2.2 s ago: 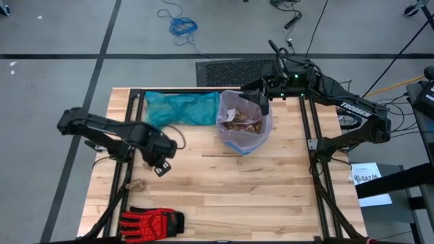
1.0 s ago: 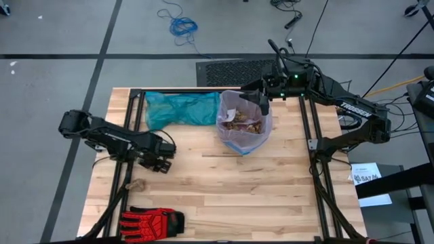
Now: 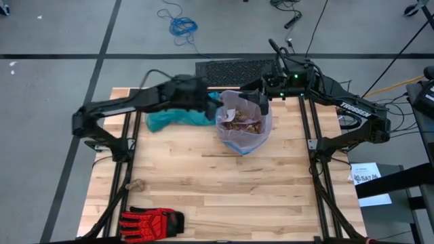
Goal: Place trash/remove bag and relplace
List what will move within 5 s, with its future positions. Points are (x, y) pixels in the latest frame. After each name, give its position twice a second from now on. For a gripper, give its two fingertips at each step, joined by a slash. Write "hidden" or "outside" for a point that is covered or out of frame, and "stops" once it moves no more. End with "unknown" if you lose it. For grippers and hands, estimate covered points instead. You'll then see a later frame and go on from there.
crumpled brown paper: (218, 103) (239, 115) (238, 118) stops
crumpled brown paper: (136, 185) (136, 185) (136, 185) (136, 185) (136, 185) hidden hidden hidden (220, 97) (243, 100) (238, 103)
robot's left gripper: (224, 105)/(224, 105) (243, 110)/(244, 113) (208, 125)/(209, 133) (159, 157)/(159, 166) (140, 176)/(143, 184) (132, 181)/(136, 189) (148, 193)/(149, 194) (186, 151)/(186, 151) (229, 104)/(230, 104) (246, 102)/(249, 105) (237, 107)/(240, 113)
robot's right gripper: (238, 94)/(240, 89) (238, 94)/(240, 88) (238, 94)/(240, 88) (238, 94)/(240, 88) (238, 94)/(240, 88) (238, 94)/(240, 88) (238, 94)/(240, 88) (238, 94)/(240, 88) (237, 89)/(238, 82) (240, 81)/(241, 74) (241, 76)/(243, 70)

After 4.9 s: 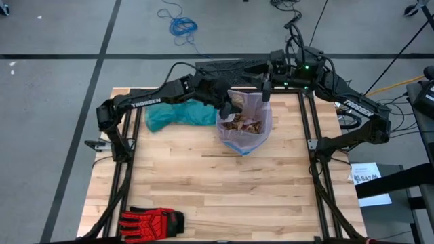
crumpled brown paper: (237, 101) (239, 111) (240, 108) (237, 100) (233, 99) (231, 106) (230, 113) stops
robot's left gripper: (238, 105)/(241, 110) (239, 113)/(241, 118) (238, 113)/(240, 118) (235, 98)/(237, 106) (234, 93)/(236, 102) (235, 96)/(236, 105) (233, 94)/(235, 103) (199, 86)/(199, 86) (193, 80)/(193, 80) (192, 71)/(192, 71) (193, 69)/(193, 69)
robot's right gripper: (241, 76)/(243, 71) (241, 74)/(244, 69) (242, 74)/(244, 69) (242, 74)/(244, 68) (240, 85)/(242, 80) (236, 104)/(236, 103) (237, 100)/(237, 100) (250, 119)/(250, 118) (268, 161)/(269, 160) (265, 165)/(265, 165) (258, 159)/(258, 159)

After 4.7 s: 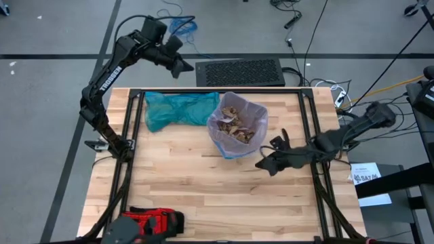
lavender trash bag with blue drawstring: (238, 126) (238, 126) (238, 126) (238, 126) (238, 126) (238, 125) (235, 125) (232, 125) (231, 125) (231, 122) (231, 118)
robot's left gripper: (192, 69)/(192, 69) (192, 69)/(192, 69) (192, 69)/(192, 69) (192, 70)/(192, 70) (192, 70)/(192, 70) (192, 70)/(192, 70) (190, 76)/(190, 76) (186, 82)/(186, 82) (187, 105)/(187, 105) (192, 109)/(192, 109) (197, 115)/(197, 115)
robot's right gripper: (255, 166)/(255, 166) (262, 153)/(262, 153) (267, 142)/(268, 143) (262, 138)/(264, 140) (259, 139)/(260, 141) (258, 129)/(258, 129) (249, 115)/(249, 115) (243, 118)/(243, 118) (243, 101)/(243, 101) (235, 89)/(235, 89) (237, 78)/(237, 78)

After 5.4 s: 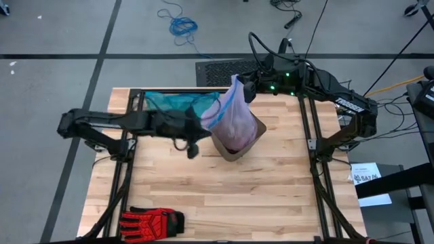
lavender trash bag with blue drawstring: (232, 118) (233, 120) (233, 120) (232, 118) (229, 118) (225, 117) (223, 116) (221, 116) (217, 118) stops
small brown trash bin: (237, 132) (237, 132) (236, 132) (234, 129) (230, 127) (230, 127) (230, 127) (227, 128) (223, 130) stops
robot's left gripper: (211, 133)/(211, 133) (213, 120)/(213, 121) (214, 122)/(218, 130) (211, 124)/(214, 129) (202, 112)/(202, 112) (193, 118)/(193, 118) (189, 120)/(189, 120) (187, 119)/(187, 119) (186, 120)/(186, 120) (185, 121)/(185, 121) (184, 124)/(184, 124)
robot's right gripper: (237, 77)/(237, 77) (235, 83)/(235, 83) (235, 87)/(235, 87) (237, 86)/(237, 86) (241, 101)/(241, 101) (242, 85)/(247, 83) (238, 89)/(243, 89) (243, 97)/(247, 99) (231, 97)/(232, 97) (235, 82)/(235, 82) (236, 95)/(239, 97)

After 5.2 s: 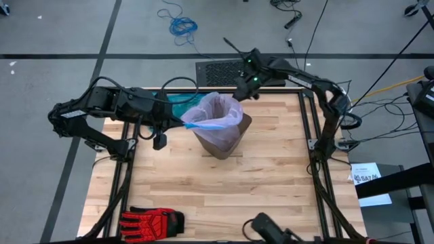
small brown trash bin: (222, 130) (217, 132) (214, 134) stops
robot's left gripper: (184, 124)/(184, 124) (184, 124)/(184, 124) (184, 120)/(184, 120) (184, 116)/(184, 116) (184, 117)/(185, 118) (184, 118)/(184, 119) (184, 118)/(184, 119) (184, 119)/(184, 119) (182, 120)/(182, 120) (182, 111)/(182, 111) (181, 105)/(183, 110)
robot's right gripper: (230, 101)/(233, 104) (219, 98)/(219, 98) (227, 82)/(227, 82) (228, 101)/(228, 101) (228, 96)/(229, 93) (251, 95)/(256, 89) (240, 98)/(241, 98) (231, 102)/(231, 104) (233, 77)/(233, 77) (237, 99)/(237, 99) (237, 100)/(237, 100)

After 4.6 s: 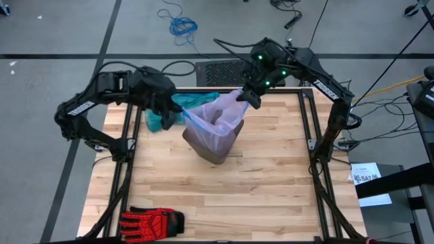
lavender trash bag with blue drawstring: (216, 121) (215, 125) (213, 131) (212, 133) (212, 131) (213, 130) (212, 132) (211, 133) (211, 129) stops
robot's left gripper: (182, 109)/(183, 110) (184, 98)/(186, 104) (211, 96)/(211, 102) (221, 107)/(220, 112) (219, 103)/(219, 103) (214, 94)/(214, 95) (217, 100)/(216, 107) (221, 104)/(221, 110) (216, 95)/(216, 95) (208, 85)/(208, 85) (207, 84)/(207, 84)
robot's right gripper: (237, 100)/(237, 100) (235, 100)/(235, 100) (228, 112)/(228, 112) (226, 116)/(226, 116) (227, 110)/(227, 109) (226, 113)/(226, 106) (226, 115)/(226, 115) (226, 116)/(225, 114) (230, 116)/(230, 113) (228, 100)/(228, 98) (219, 98)/(221, 92)

